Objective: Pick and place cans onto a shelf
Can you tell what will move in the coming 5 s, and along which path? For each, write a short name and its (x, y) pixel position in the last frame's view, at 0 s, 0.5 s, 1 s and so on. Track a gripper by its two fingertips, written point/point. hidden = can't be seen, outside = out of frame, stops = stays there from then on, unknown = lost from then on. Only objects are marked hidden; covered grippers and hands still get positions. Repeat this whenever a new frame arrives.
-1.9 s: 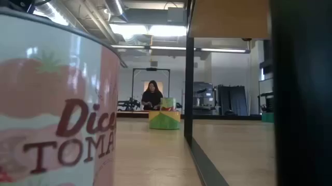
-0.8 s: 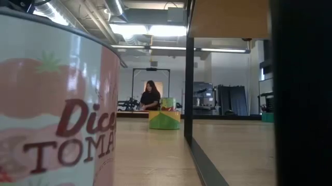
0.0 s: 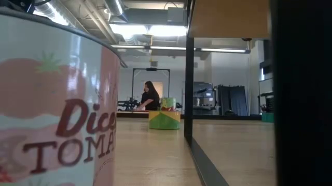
robot's left gripper: (47, 20)/(47, 20) (47, 20)/(47, 20) (58, 19)/(58, 19) outside outside outside outside outside outside stops
robot's right gripper: (289, 49)/(287, 49) (289, 49)/(287, 49) (278, 30)/(276, 31) outside outside outside outside (273, 6)/(273, 12) (257, 31)/(261, 33) (265, 60)/(269, 60) (268, 69)/(270, 70)

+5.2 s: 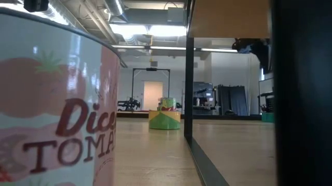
small teal can: (271, 117) (271, 117) (271, 117) (271, 117) (271, 117) (271, 117) (272, 117) (273, 117) (269, 112) (254, 90) hidden
robot's right gripper: (265, 72)/(268, 72) (266, 90)/(270, 89) (270, 103)/(274, 101) (264, 110)/(268, 108) (267, 112)/(271, 110) (265, 113)/(269, 112) (267, 118)/(272, 117) (267, 119)/(270, 118) (261, 114)/(261, 114) (249, 93)/(250, 93) (237, 47)/(237, 47)

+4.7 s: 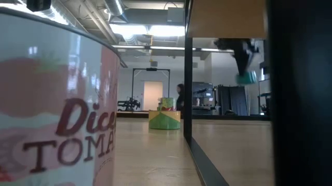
robot's right gripper: (239, 75)/(240, 75) (242, 30)/(242, 31) outside outside outside outside outside outside outside outside outside

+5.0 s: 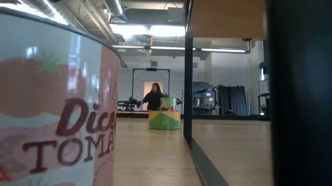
short yellow and green can: (164, 120) (164, 120) (164, 120) (164, 120) (164, 120) (164, 120) (164, 120) (165, 120) (163, 119) (157, 107) (155, 68)
robot's left gripper: outside outside (132, 31)/(132, 27) (144, 70)/(140, 70) (150, 103)/(146, 105) (152, 102)/(149, 103) (153, 102)/(149, 104) (154, 117)/(150, 119) (155, 116)/(154, 117) (145, 107)/(145, 107) (152, 60)/(152, 60)

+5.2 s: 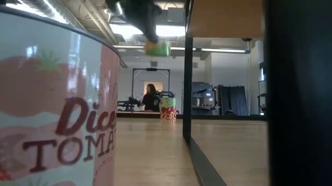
robot's left gripper: (157, 40)/(157, 40) outside outside outside outside outside outside outside outside outside outside

